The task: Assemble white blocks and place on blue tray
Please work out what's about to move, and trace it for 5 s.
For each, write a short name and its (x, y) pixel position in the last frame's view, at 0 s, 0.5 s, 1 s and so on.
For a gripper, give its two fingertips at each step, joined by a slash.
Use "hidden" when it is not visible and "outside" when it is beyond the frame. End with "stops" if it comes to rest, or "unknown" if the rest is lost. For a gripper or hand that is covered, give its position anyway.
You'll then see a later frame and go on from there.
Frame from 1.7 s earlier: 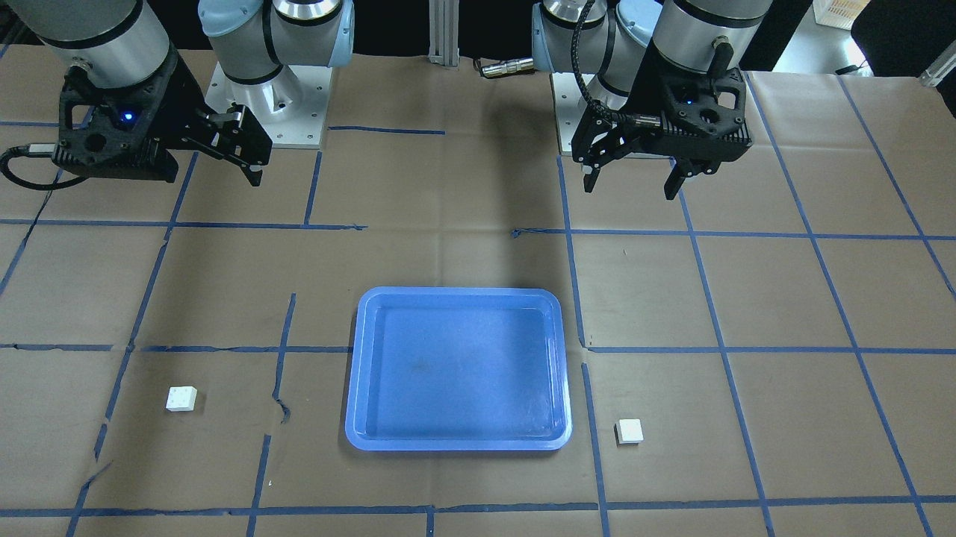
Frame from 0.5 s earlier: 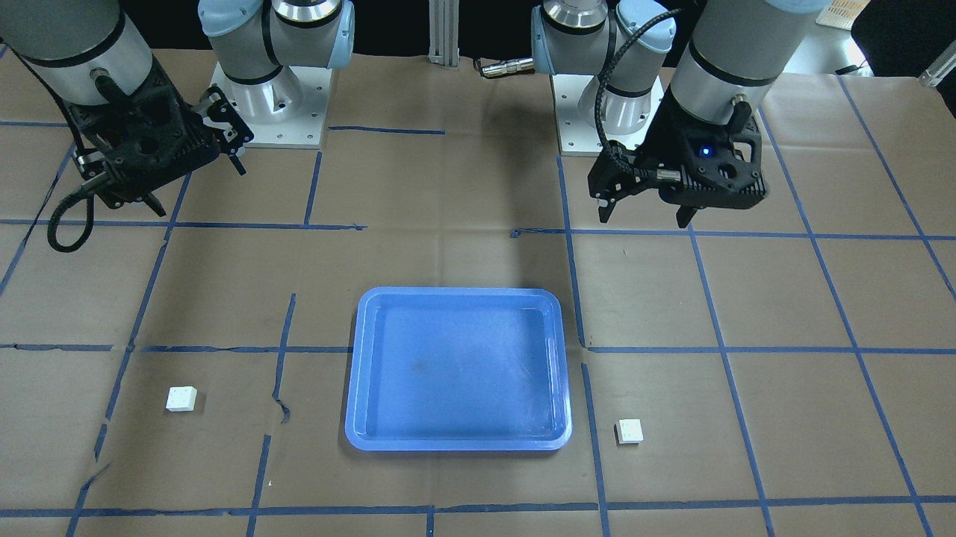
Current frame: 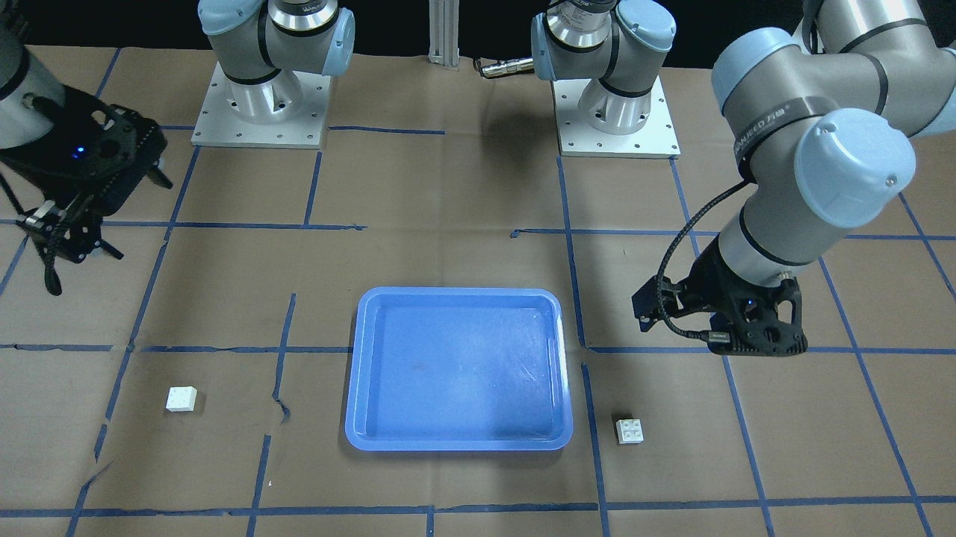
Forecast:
white block: (182, 398) (182, 398) (182, 398) (182, 398) (182, 398) (182, 398) (182, 398) (182, 397) (173, 386) (159, 371) (207, 359)
white block: (629, 431) (629, 431) (629, 431) hidden hidden hidden hidden (481, 365) stops
robot's left gripper: (707, 324)/(641, 322) (689, 390)/(630, 388) (672, 427)/(617, 426) (655, 429)/(616, 428) (647, 431)/(626, 429) (606, 412)/(585, 402) (521, 377)/(510, 359) (487, 370)/(486, 350) (477, 379)/(477, 359) (473, 381)/(473, 337) (498, 324)/(494, 270)
robot's right gripper: (168, 189)/(121, 252) (85, 254)/(59, 323) (94, 327)/(69, 393) (139, 360)/(119, 419) (176, 359)/(159, 413) (180, 360)/(165, 414) (185, 372)/(174, 409) (183, 381)/(175, 408) (172, 390)/(165, 411) (157, 365)/(150, 387) (163, 345)/(155, 367)

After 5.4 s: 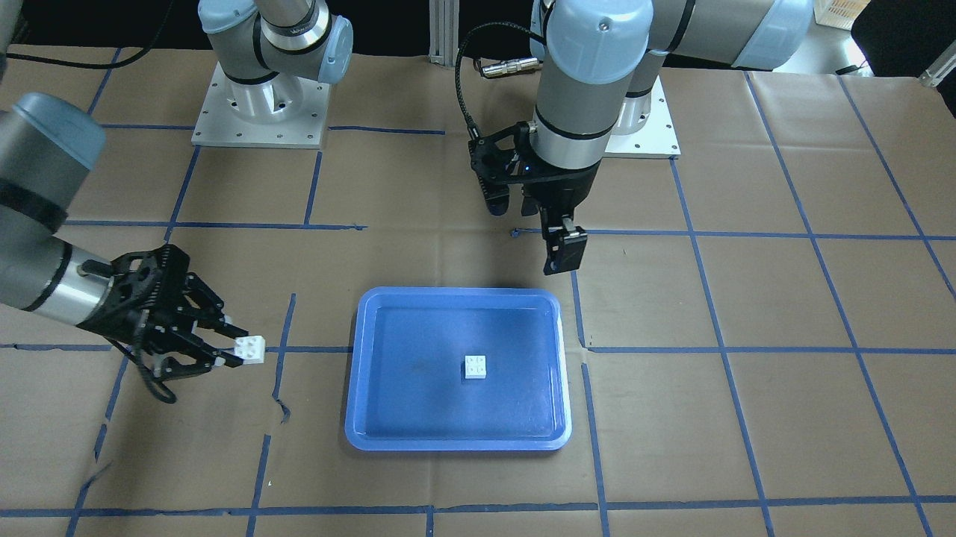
white block: (249, 349) (327, 364) (404, 378) (442, 381) (451, 374) (453, 372) (454, 372) stops
robot's left gripper: (555, 271)/(533, 217) (654, 216)/(608, 169) (679, 190)/(609, 168) (684, 188)/(612, 184) stops
robot's right gripper: (248, 341)/(243, 364) (364, 351)/(362, 374) (425, 373)/(424, 393) (436, 370)/(435, 389) (449, 363)/(449, 383) (450, 363)/(449, 382) (451, 362)/(450, 381) stops

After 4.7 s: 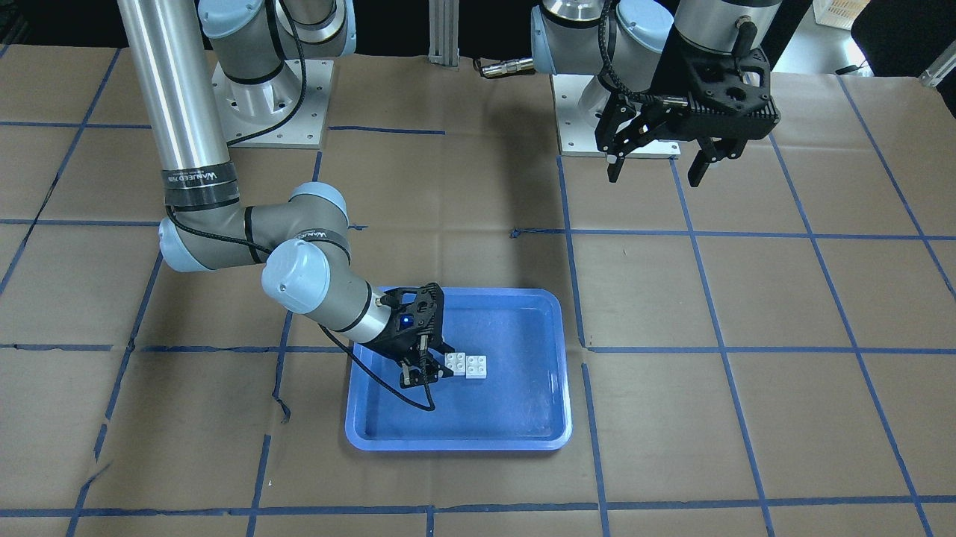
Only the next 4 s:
robot's right gripper: (451, 354)/(450, 373) (452, 355)/(451, 374) (453, 357)/(452, 376) (453, 355)/(451, 379) (452, 350)/(450, 384) (436, 348)/(420, 402) (397, 336)/(358, 386) (333, 288)/(271, 317) (264, 221)/(188, 227)

